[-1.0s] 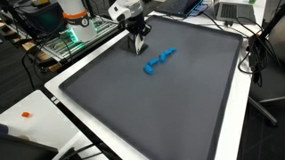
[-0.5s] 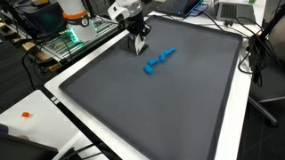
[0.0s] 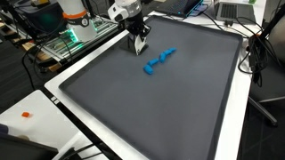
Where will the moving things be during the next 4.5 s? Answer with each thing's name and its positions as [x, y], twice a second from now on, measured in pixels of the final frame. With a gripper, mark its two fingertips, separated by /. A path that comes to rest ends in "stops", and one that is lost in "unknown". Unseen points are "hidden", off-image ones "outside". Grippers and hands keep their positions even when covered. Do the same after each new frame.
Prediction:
gripper: [142, 40]/[142, 40] [142, 41]/[143, 41] [142, 41]/[143, 41] [143, 41]/[143, 41] [140, 41]/[144, 42] [136, 39]/[148, 42] [134, 36]/[148, 39] [130, 30]/[146, 32] [134, 20]/[154, 18] [140, 14]/[159, 9]

